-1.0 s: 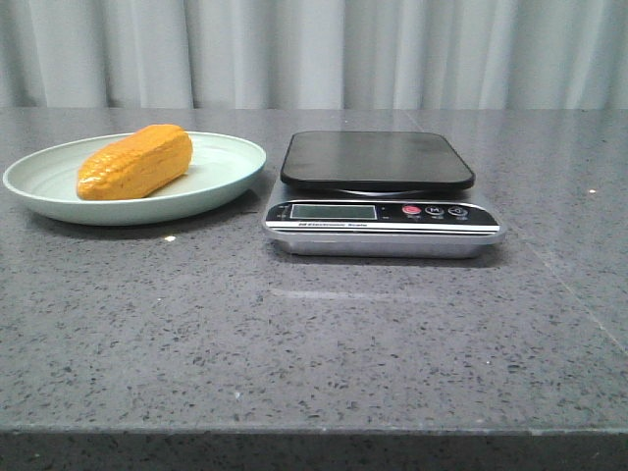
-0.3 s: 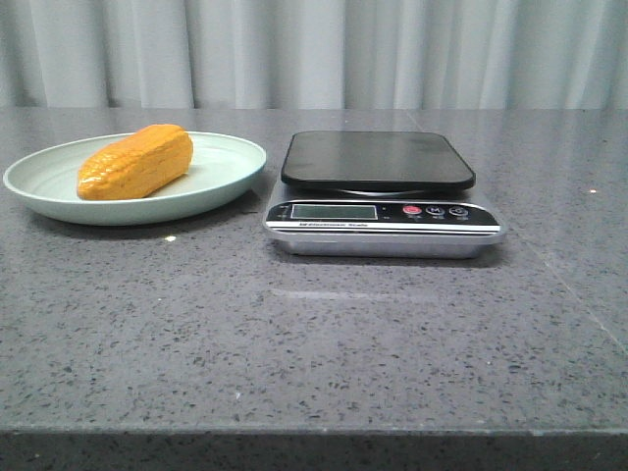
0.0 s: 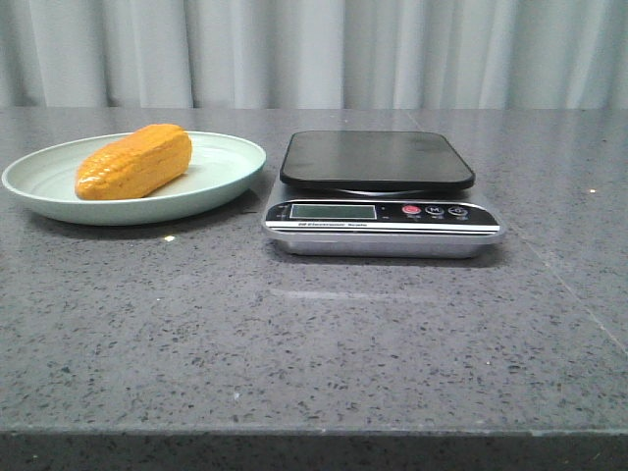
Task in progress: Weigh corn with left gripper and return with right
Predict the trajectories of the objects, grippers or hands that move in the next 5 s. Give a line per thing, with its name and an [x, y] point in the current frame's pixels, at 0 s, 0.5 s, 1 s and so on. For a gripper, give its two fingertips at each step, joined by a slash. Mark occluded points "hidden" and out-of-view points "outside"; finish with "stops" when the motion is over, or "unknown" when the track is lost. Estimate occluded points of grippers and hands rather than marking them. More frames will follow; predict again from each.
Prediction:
orange corn cob: [134, 162] [134, 162] [134, 162] [134, 162] [134, 162] [136, 159] [171, 71] [276, 74] [356, 111] [366, 130] [366, 130]
black left gripper: outside outside outside outside [57, 61]/[146, 61] [97, 160]/[174, 170] [145, 73]/[212, 87] [256, 77]/[317, 94] [325, 85]/[385, 96] [311, 52]/[375, 54] outside

